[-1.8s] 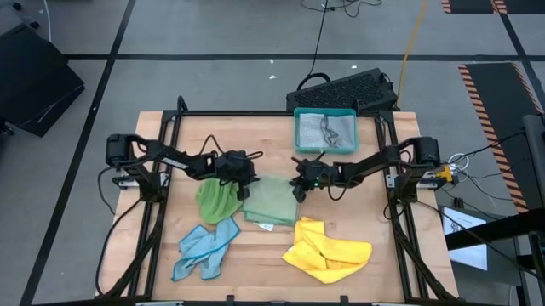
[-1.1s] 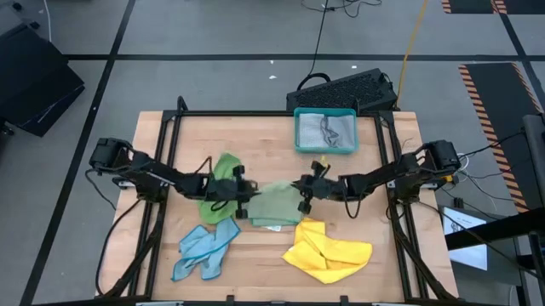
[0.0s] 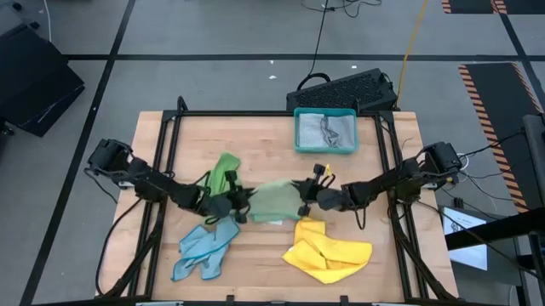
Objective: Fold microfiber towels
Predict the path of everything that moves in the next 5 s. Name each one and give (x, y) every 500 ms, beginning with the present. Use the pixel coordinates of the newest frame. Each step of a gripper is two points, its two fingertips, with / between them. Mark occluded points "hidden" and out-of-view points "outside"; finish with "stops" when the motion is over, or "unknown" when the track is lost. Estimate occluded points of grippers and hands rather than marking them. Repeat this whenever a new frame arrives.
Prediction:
pale green towel: (274, 201) (274, 208) (274, 212) stops
robot's left gripper: (257, 189)/(257, 190) (259, 205)/(259, 205) (256, 213)/(256, 216) (260, 220)/(259, 230) (267, 210)/(268, 217) (266, 218)/(267, 220) (272, 212)/(272, 213) (269, 214)/(270, 215) (268, 199)/(268, 204) (265, 195)/(268, 208) (270, 208)/(270, 216)
robot's right gripper: (291, 181)/(291, 181) (292, 196)/(292, 196) (292, 209)/(292, 207) (293, 221)/(293, 210) (284, 216)/(283, 206) (280, 218)/(280, 218) (279, 217)/(279, 217) (283, 214)/(283, 214) (285, 210)/(285, 209) (304, 198)/(304, 193) (307, 199)/(308, 193)

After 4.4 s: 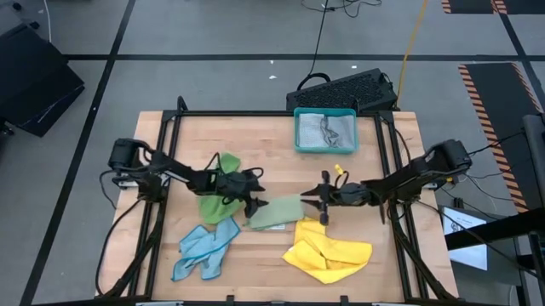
pale green towel: (275, 212) (275, 212) (276, 211) (279, 198) (279, 196) (279, 192) (281, 184) (290, 173) (298, 162) (290, 167) (292, 162)
robot's left gripper: (265, 191)/(268, 204) (269, 206)/(270, 216) (270, 207)/(270, 209) (267, 195)/(267, 196) (268, 192)/(268, 193) (269, 189)/(269, 191) (268, 175)/(270, 183) (262, 144)/(266, 157) (274, 161)/(277, 175) (275, 170)/(279, 185) (275, 153)/(281, 166)
robot's right gripper: (300, 200)/(301, 195) (307, 199)/(308, 193) (294, 196)/(298, 186) (279, 195)/(282, 178) (282, 197)/(284, 182) (277, 193)/(278, 186) (284, 180)/(284, 179) (305, 156)/(306, 155) (310, 158)/(310, 157) (300, 165)/(301, 164) (300, 166)/(301, 165)

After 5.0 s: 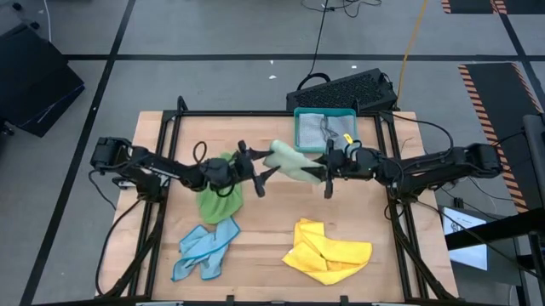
robot's left gripper: (275, 153)/(281, 166) (279, 153)/(283, 170) (281, 155)/(279, 170) (280, 157)/(279, 170) (281, 156)/(280, 172) (288, 155)/(289, 172) (291, 158)/(291, 170) (292, 161)/(291, 173) (297, 160)/(297, 174) (297, 165)/(297, 175) (294, 166)/(294, 169)
robot's right gripper: (300, 166)/(301, 165) (292, 166)/(292, 164) (291, 164)/(291, 163) (291, 163)/(291, 162) (291, 163)/(291, 161) (289, 160)/(289, 158) (288, 159)/(288, 158) (289, 158)/(289, 157) (288, 158)/(289, 157) (289, 158)/(289, 157) (292, 162)/(293, 154)

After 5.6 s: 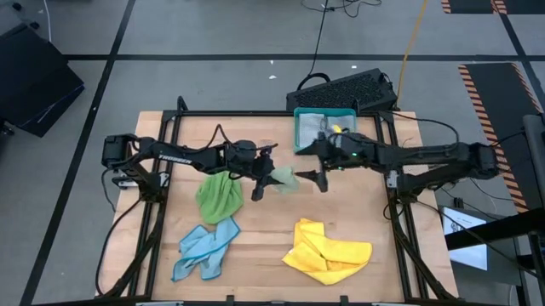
pale green towel: (284, 179) (284, 180) (284, 181) (291, 170) (302, 150) (320, 131) (335, 128) (341, 131) stops
robot's left gripper: (285, 179)/(284, 182) (284, 181)/(284, 185) (285, 181)/(284, 184) (277, 170)/(277, 186) (261, 154)/(265, 169) (267, 169)/(269, 180) (268, 175)/(269, 186) stops
robot's right gripper: (294, 173)/(295, 154) (282, 185)/(280, 168) (281, 179)/(281, 177) (290, 170)/(290, 167) (303, 145)/(304, 143) (320, 124)/(321, 123) (338, 122)/(339, 122) (343, 124)/(349, 122) (347, 117)/(358, 112) (344, 110)/(354, 105) (319, 106)/(320, 106)

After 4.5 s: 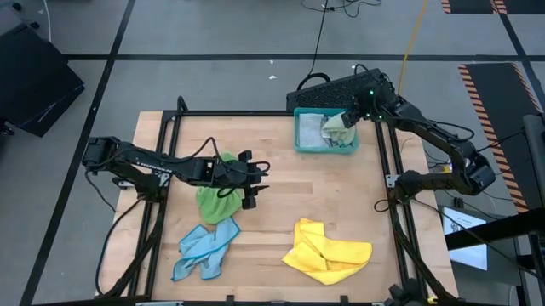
robot's right gripper: (344, 110)/(354, 105) (319, 106)/(320, 106) (329, 124)/(329, 124) (334, 132)/(334, 132) (340, 126)/(340, 126) (346, 127)/(346, 127) (341, 128)/(341, 128) (336, 119)/(336, 119) (335, 134)/(335, 134) (336, 138)/(336, 138) (345, 129)/(345, 129)

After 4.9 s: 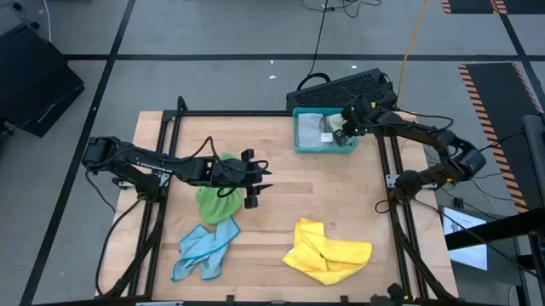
robot's left gripper: (272, 174)/(273, 184) (272, 174)/(273, 184) (272, 174)/(273, 184) (272, 173)/(273, 184) (272, 173)/(273, 184) (272, 173)/(273, 184) (273, 180)/(274, 191) (284, 211)/(284, 222) (296, 219)/(297, 235) (298, 224)/(299, 230) (290, 219)/(290, 219)
robot's right gripper: (344, 128)/(344, 128) (345, 133)/(345, 133) (349, 126)/(349, 126) (355, 127)/(355, 127) (349, 130)/(349, 130) (355, 126)/(355, 126) (357, 138)/(359, 137) (330, 179)/(331, 177) (327, 205)/(327, 203) stops

